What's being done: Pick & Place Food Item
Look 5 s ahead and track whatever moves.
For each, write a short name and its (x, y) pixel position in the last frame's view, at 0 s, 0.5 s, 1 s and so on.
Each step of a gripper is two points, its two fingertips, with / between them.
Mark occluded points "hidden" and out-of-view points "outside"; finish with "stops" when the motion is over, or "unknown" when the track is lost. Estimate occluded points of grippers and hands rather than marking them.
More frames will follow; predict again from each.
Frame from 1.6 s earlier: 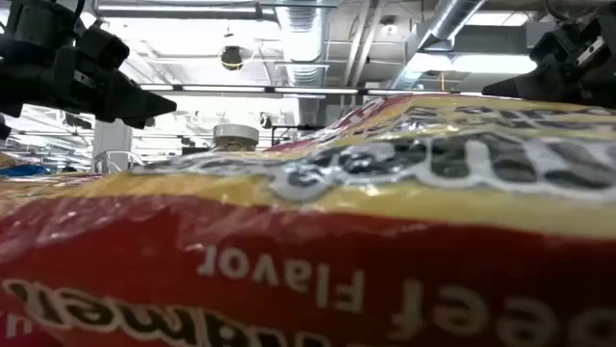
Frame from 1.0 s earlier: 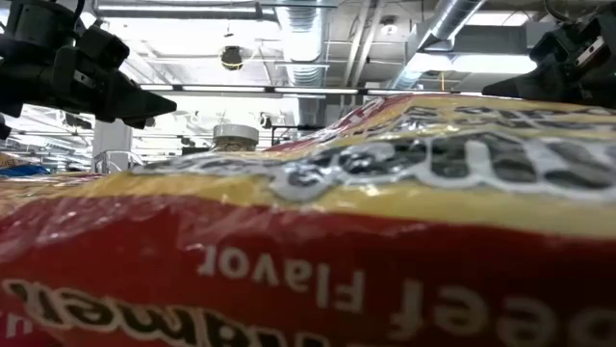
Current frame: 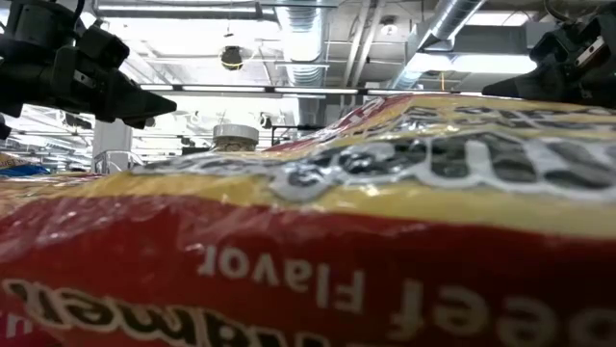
robot's left gripper: (176, 109)/(176, 109) (176, 109)/(176, 109) outside outside outside outside outside outside outside outside outside
robot's right gripper: (482, 96)/(482, 96) (482, 96)/(482, 96) (482, 96)/(482, 96) (480, 97)/(480, 97) outside outside outside outside outside outside outside

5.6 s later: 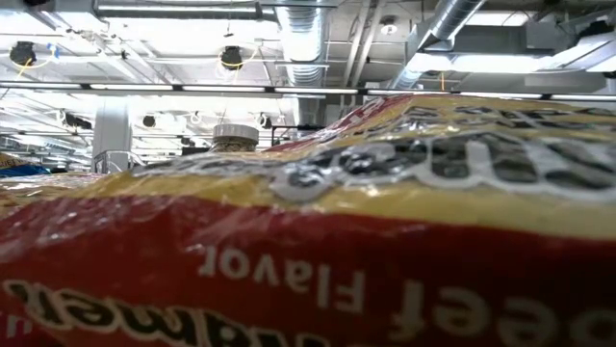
brown snack pouch: hidden hidden hidden hidden hidden hidden hidden hidden (79, 71) (175, 78) (225, 74)
robot's left gripper: outside outside outside outside outside outside outside outside (78, 31)/(78, 31) (180, 60)/(180, 60) (221, 56)/(221, 56)

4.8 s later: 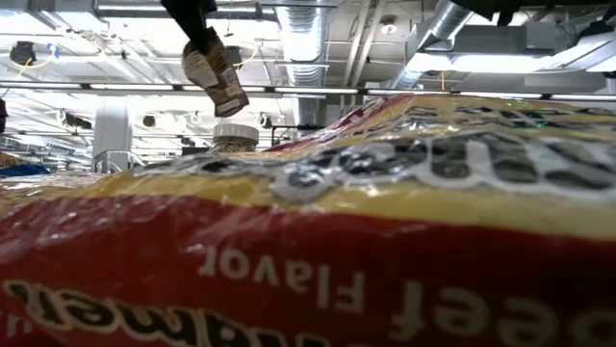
brown snack pouch: (215, 73) (241, 76) (246, 93) (218, 119) (198, 125) (181, 132) (149, 148) (129, 159) (124, 166) stops
robot's left gripper: (205, 55)/(205, 55) (239, 60)/(239, 60) (242, 80)/(242, 80) (208, 108)/(208, 108) (197, 110)/(197, 110) (181, 110)/(181, 110) (147, 130)/(147, 130) (128, 144)/(128, 144) (130, 152)/(130, 152) stops
robot's right gripper: outside outside/(451, 0) outside/(448, 11) (443, 11)/(446, 24) stops

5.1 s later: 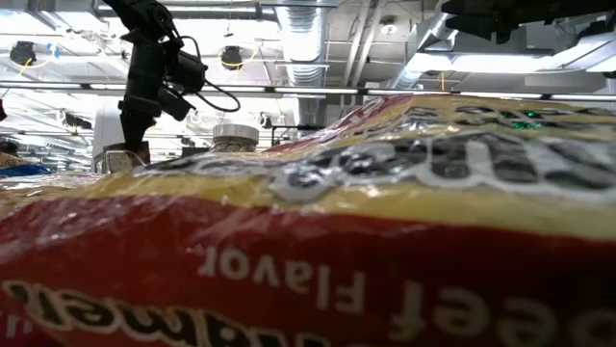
robot's left gripper: (132, 156)/(132, 156) (126, 164)/(126, 164) (128, 163)/(128, 164) (145, 145)/(145, 149) (182, 90)/(179, 82) outside outside outside outside outside outside
robot's right gripper: (442, 9)/(446, 22) (442, 9)/(446, 22) (442, 9)/(446, 22) (442, 9)/(446, 22) (442, 14)/(447, 26) (442, 14)/(447, 26) (443, 4)/(447, 18) outside outside stops

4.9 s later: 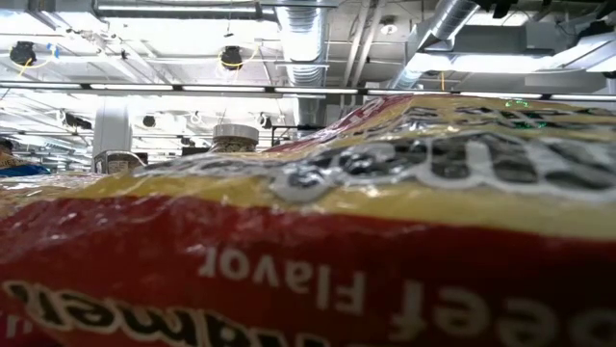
green-labelled seasoning bottle: hidden hidden hidden hidden hidden hidden hidden hidden (157, 87) (196, 117) (201, 138)
robot's left gripper: outside outside outside outside outside outside outside (81, 50)/(47, 13) (171, 67)/(161, 50) (197, 98)/(192, 95) (198, 113)/(197, 112)
robot's right gripper: outside outside outside outside outside outside outside outside outside outside (442, 0)/(449, 10)

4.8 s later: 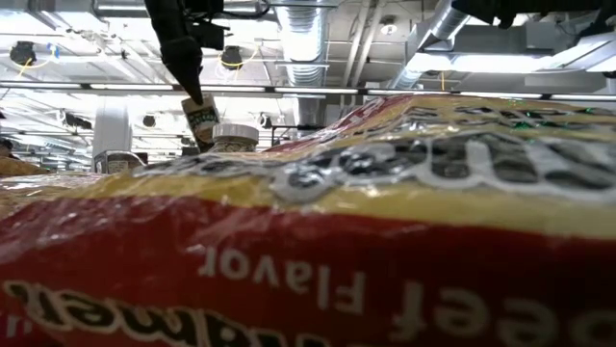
green-labelled seasoning bottle: (205, 126) (194, 154) (179, 163) (175, 165) (176, 173) (170, 177) (170, 177) (170, 177) (168, 179) stops
robot's left gripper: (201, 104)/(200, 104) (192, 135)/(191, 134) (178, 145)/(180, 143) (172, 146)/(180, 144) (173, 156)/(181, 155) (167, 161)/(176, 160) (168, 161)/(178, 159) (167, 161)/(177, 158) (162, 166)/(172, 163) (161, 169)/(171, 167) (167, 153)/(177, 151)
robot's right gripper: outside/(452, 3) (436, 9)/(445, 18) stops

